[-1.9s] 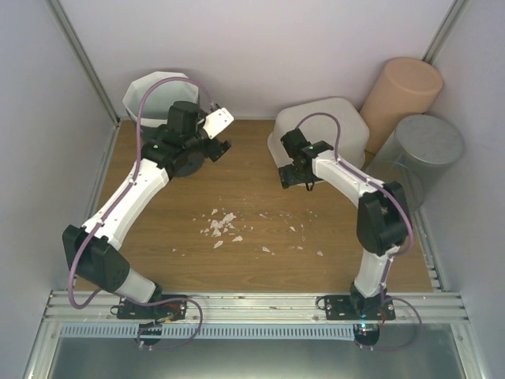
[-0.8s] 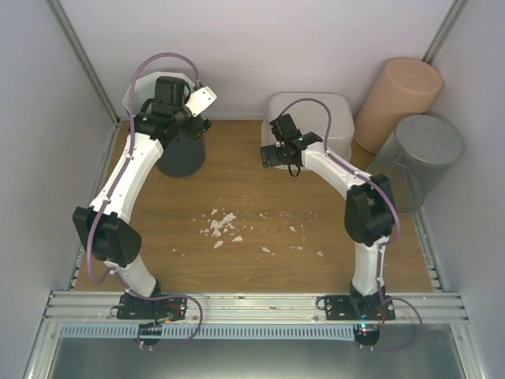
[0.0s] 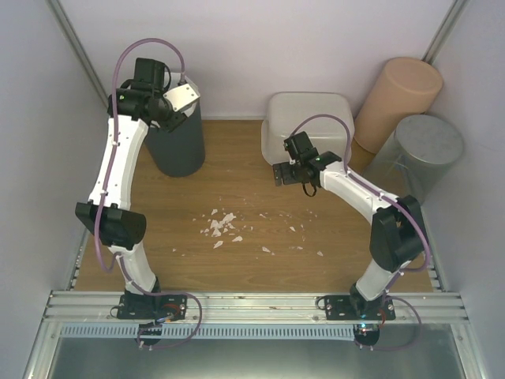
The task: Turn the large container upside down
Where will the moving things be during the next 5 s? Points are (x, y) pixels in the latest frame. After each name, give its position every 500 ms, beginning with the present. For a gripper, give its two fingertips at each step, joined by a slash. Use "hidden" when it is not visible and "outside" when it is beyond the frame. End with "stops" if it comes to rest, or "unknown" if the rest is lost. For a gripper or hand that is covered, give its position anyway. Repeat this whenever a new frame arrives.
white faceted bin: (167, 118) (167, 118) (167, 118) (167, 118) (167, 118) (168, 118) (165, 117) (155, 89) (119, 42) (180, 59) (241, 102)
robot's left gripper: (170, 105)/(182, 120) (173, 113)/(181, 124) (170, 109)/(179, 119) (175, 114)/(180, 121) (178, 118)/(180, 121) (179, 124)/(180, 125) (174, 128)/(174, 129) (167, 110)/(168, 111) (145, 90)/(146, 91) (175, 99)/(176, 100) (205, 118)/(205, 119)
robot's right gripper: (277, 175)/(305, 170) (278, 178)/(306, 173) (278, 179)/(306, 174) (278, 179)/(306, 175) (279, 181)/(306, 177) (279, 182)/(306, 178) (276, 181)/(304, 176) (276, 181)/(304, 177) (276, 180)/(304, 175) (312, 143)/(346, 147) (348, 155)/(384, 168)

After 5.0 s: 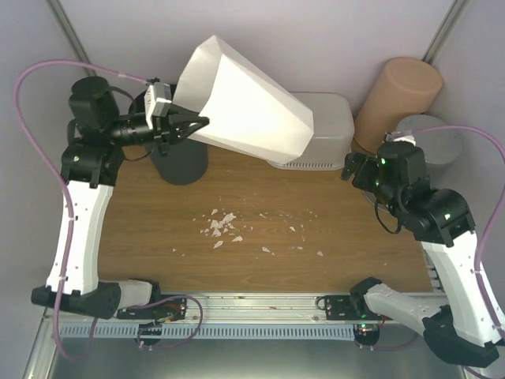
white faceted bin: (245, 104) (286, 175) (291, 171) (294, 167) (298, 167) (302, 167) (308, 185) (308, 193) (305, 197) (305, 197) (307, 194)
robot's left gripper: (207, 119)/(207, 120) (272, 178)/(272, 178) (279, 187)/(279, 188) (286, 194)/(286, 201) (286, 189)/(286, 190) (280, 154)/(280, 155) (284, 169)/(284, 169) (278, 171)/(277, 170) (278, 175)/(278, 175) (279, 174)/(279, 173) (277, 171)/(277, 170)
robot's right gripper: (348, 156)/(384, 169) (350, 175)/(385, 189) (351, 177)/(385, 190) (351, 178)/(385, 192) (350, 178)/(383, 192) (349, 184)/(380, 200) (351, 177)/(380, 194) (340, 191)/(371, 207) (338, 195)/(370, 210) (340, 187)/(373, 202) (329, 173)/(359, 186)

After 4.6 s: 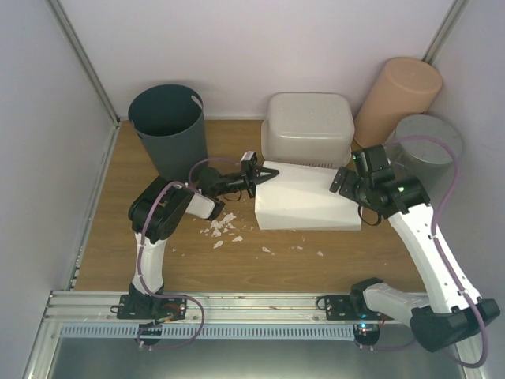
white faceted bin: (305, 197) (308, 193) (311, 189) (312, 186) (303, 191) (293, 204) (293, 227) (293, 230) (301, 225) (312, 219) (328, 200)
robot's left gripper: (279, 174)/(279, 173) (277, 172)/(276, 169) (279, 176)/(278, 170) (280, 182)/(279, 174) (276, 191)/(275, 179) (264, 198)/(271, 187) (268, 214)/(277, 206) (272, 192)/(282, 187) (249, 123)/(262, 124) (204, 94)/(229, 111) (179, 94)/(204, 112)
robot's right gripper: (337, 181)/(369, 196) (328, 168)/(358, 182) (324, 138)/(353, 151) (313, 137)/(343, 146) (288, 138)/(317, 143) (269, 148)/(297, 150) (250, 158)/(278, 158) (223, 197)/(243, 181) (197, 294)/(220, 268) (249, 251)/(281, 241) (276, 229)/(309, 223)

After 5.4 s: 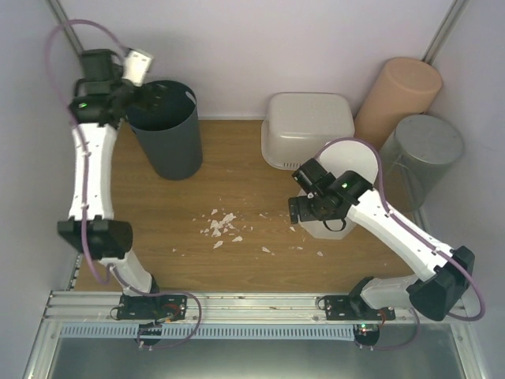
white faceted bin: (338, 189) (343, 178) (348, 166) (352, 157) (352, 155) (352, 155) (352, 157) (351, 158) (350, 159) (348, 161) (345, 164)
dark grey round bin: (164, 128) (164, 128) (164, 128) (164, 128) (164, 128) (164, 128) (165, 128) (167, 128) (168, 126) (176, 116) (205, 138)
robot's left gripper: (131, 73)/(163, 89) (81, 93)/(113, 115) (72, 87)/(98, 119) (93, 92)/(112, 122) (114, 90)/(125, 119) (117, 98)/(124, 125) (130, 100)/(137, 126) (141, 101)/(146, 115) (145, 106)/(146, 112) (141, 92)/(144, 98) (166, 116)/(168, 120)
robot's right gripper: (294, 214)/(327, 211) (307, 200)/(338, 198) (307, 193)/(337, 191) (307, 189)/(338, 188) (304, 185)/(333, 184) (301, 185)/(331, 183) (301, 185)/(330, 184) (301, 188)/(330, 187) (301, 186)/(331, 186) (302, 181)/(332, 181) (303, 161)/(333, 163)

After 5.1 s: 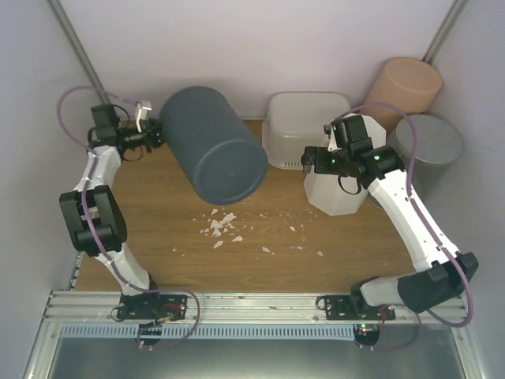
dark grey round bin: (213, 145) (238, 154) (259, 161) (272, 162) (284, 164) (282, 168) (280, 167) (269, 165) (259, 163) (269, 167) (280, 170)
robot's left gripper: (176, 127)/(177, 130) (207, 160)/(207, 160) (228, 178)/(228, 177) (245, 189)/(245, 187) (250, 186)/(254, 178) (243, 184)/(247, 174) (239, 183)/(242, 170) (226, 177)/(226, 162) (216, 180)/(219, 167) (240, 193)/(243, 180) (244, 192)/(248, 179)
robot's right gripper: (303, 159)/(334, 162) (306, 156)/(337, 160) (306, 151)/(336, 155) (307, 150)/(337, 154) (305, 153)/(335, 157) (303, 157)/(332, 160) (300, 157)/(329, 160) (295, 152)/(324, 155) (300, 147)/(329, 150) (303, 153)/(332, 156) (307, 153)/(337, 157)

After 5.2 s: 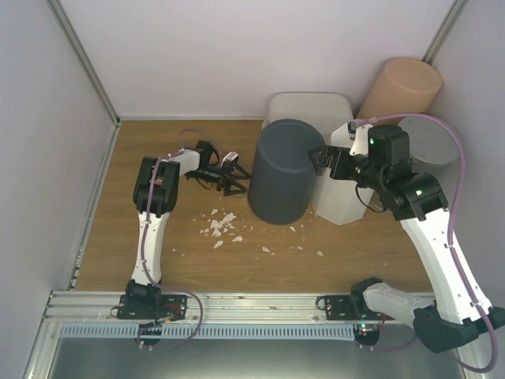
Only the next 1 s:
robot's left gripper: (247, 192)/(250, 178) (221, 175)/(227, 165) (162, 135)/(183, 137)
robot's right gripper: (310, 153)/(340, 156) (323, 152)/(354, 157) (335, 149)/(369, 154)

